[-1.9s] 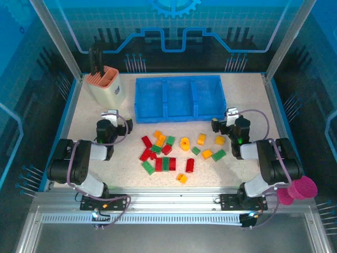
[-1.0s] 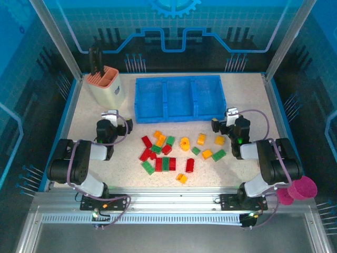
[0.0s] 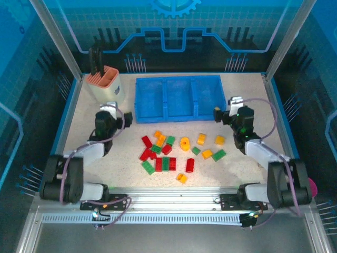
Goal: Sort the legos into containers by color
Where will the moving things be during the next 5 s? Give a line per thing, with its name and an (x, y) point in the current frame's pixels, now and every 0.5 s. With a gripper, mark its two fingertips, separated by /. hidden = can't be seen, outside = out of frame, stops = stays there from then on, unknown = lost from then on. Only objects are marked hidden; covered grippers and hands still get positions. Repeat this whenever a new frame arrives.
yellow square brick: (220, 140) (220, 140) (220, 140) (220, 139) (220, 135) hidden (205, 94) (205, 97) (205, 98) hidden hidden
robot's left gripper: (110, 113)/(128, 113) (113, 95)/(133, 96) (115, 106)/(134, 109) (116, 108)/(135, 111) (115, 107)/(134, 111) (115, 108)/(134, 111) (116, 109)/(135, 112) (117, 111)/(135, 114) stops
robot's right gripper: (218, 109)/(236, 106) (221, 118)/(237, 124) (216, 133)/(230, 139) (216, 139)/(227, 143) (217, 137)/(225, 139) (214, 96)/(222, 96) (205, 94)/(212, 93) (201, 99)/(208, 98) (201, 97)/(210, 96) (205, 104)/(216, 104) (197, 136)/(207, 139)

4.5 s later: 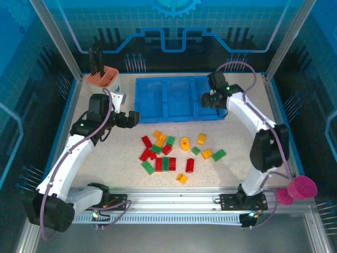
yellow rectangular brick: (201, 139) (202, 139) (202, 139) (204, 132) (206, 118) (208, 105) stops
robot's left gripper: (118, 111)/(137, 115) (118, 110)/(137, 114) (118, 111)/(136, 115) (115, 86)/(135, 93) (124, 92)/(142, 98) (125, 92)/(142, 98) (125, 93)/(143, 99) (126, 95)/(143, 101) stops
robot's right gripper: (206, 103)/(216, 103) (197, 136)/(207, 139) (199, 140)/(206, 141) (201, 133)/(206, 133) (209, 100)/(214, 100) (206, 105)/(210, 104) (205, 105)/(214, 104) (193, 118)/(205, 116) (178, 143)/(192, 139) (184, 146)/(191, 144) (204, 122)/(212, 120)

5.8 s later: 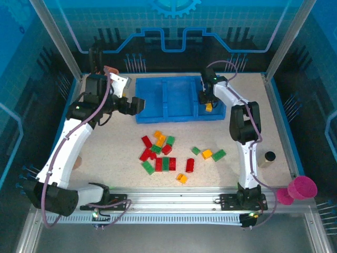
long green brick: (219, 155) (219, 155) (219, 155) (219, 155) (219, 154) (217, 151) (197, 127) (180, 105) (179, 107) (179, 109) (179, 110)
robot's left gripper: (126, 96)/(143, 102) (126, 96)/(143, 102) (126, 97)/(143, 103) (126, 98)/(143, 105) (126, 98)/(143, 105) (126, 98)/(143, 105) (124, 98)/(142, 104) (121, 100)/(140, 104) (123, 114)/(140, 113) (133, 142)/(148, 138) (138, 146)/(151, 140)
robot's right gripper: (203, 102)/(211, 101) (205, 98)/(215, 97) (212, 127)/(226, 131) (215, 149)/(226, 158) (217, 153)/(223, 159) (213, 141)/(218, 144) (188, 98)/(193, 96) (177, 108)/(182, 106) (175, 111)/(181, 107) (171, 98)/(178, 94) (173, 96)/(182, 92)

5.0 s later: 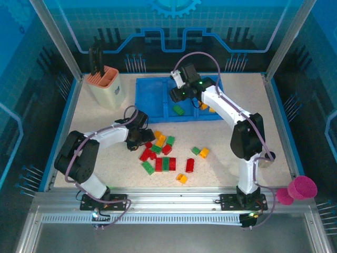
long red brick: (147, 142) hidden hidden hidden (150, 102) (152, 105) (152, 105) (152, 105) (152, 105) (152, 105) hidden
long red brick: (190, 166) (190, 166) (190, 166) (190, 166) (190, 166) (190, 166) (191, 166) (193, 166) hidden hidden (149, 110)
robot's left gripper: (138, 146)/(151, 139) (138, 146)/(146, 143) (139, 138)/(144, 137) (148, 100)/(154, 99) (146, 103)/(151, 102) (148, 107)/(156, 106) (147, 97)/(157, 95) (148, 86)/(158, 84) (128, 99)/(141, 98) (119, 137)/(132, 137) (124, 147)/(137, 146)
robot's right gripper: (173, 96)/(181, 92) (179, 98)/(188, 94) (191, 106)/(200, 102) (197, 134)/(208, 133) (195, 160)/(206, 161) (192, 165)/(203, 166) (189, 167)/(200, 168) (194, 168)/(199, 168) (171, 133)/(175, 132) (147, 113)/(151, 111) (149, 112)/(152, 109)

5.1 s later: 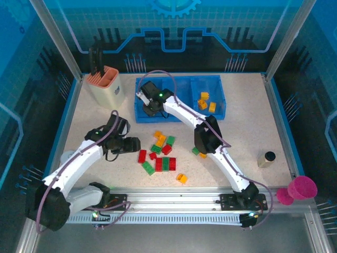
long red brick: (142, 157) (142, 157) (142, 157) (141, 157) (140, 158) hidden hidden (159, 98) stops
robot's left gripper: (125, 148)/(137, 147) (132, 153)/(145, 152) (135, 159)/(146, 158) (136, 158)/(144, 158) (142, 142)/(148, 143) (148, 107)/(153, 107) (150, 96)/(155, 96) (155, 96)/(160, 95) (152, 96)/(160, 95) (151, 103)/(161, 103) (166, 136)/(175, 141)
robot's right gripper: (148, 112)/(152, 109) (147, 112)/(152, 107) (145, 100)/(150, 95) (158, 96)/(165, 90) (193, 112)/(202, 107) (208, 132)/(218, 129) (210, 131)/(220, 128) (209, 130)/(219, 127) (206, 130)/(216, 127) (204, 128)/(214, 124) (204, 128)/(214, 124)

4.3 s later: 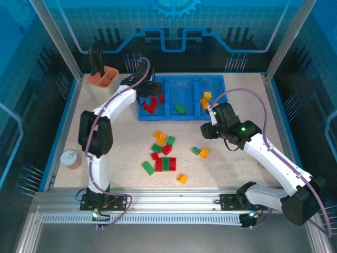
red square brick: (166, 150) (166, 150) (166, 150) (166, 150) hidden hidden hidden hidden (156, 98) stops
robot's left gripper: (149, 92)/(158, 91) (158, 125)/(167, 128) (168, 142)/(177, 148) (165, 145)/(173, 150) (163, 148)/(171, 153) (164, 150)/(169, 153) (150, 114)/(156, 115) (152, 95)/(158, 95) (150, 95)/(157, 94) (151, 96)/(159, 96) (151, 80)/(159, 79)
robot's right gripper: (205, 129)/(215, 125) (204, 128)/(214, 124) (204, 128)/(215, 125) (204, 129)/(214, 125) (203, 129)/(214, 126) (202, 129)/(213, 126) (201, 139)/(212, 135) (198, 147)/(209, 143) (191, 148)/(201, 143) (190, 152)/(200, 147) (192, 154)/(198, 151)

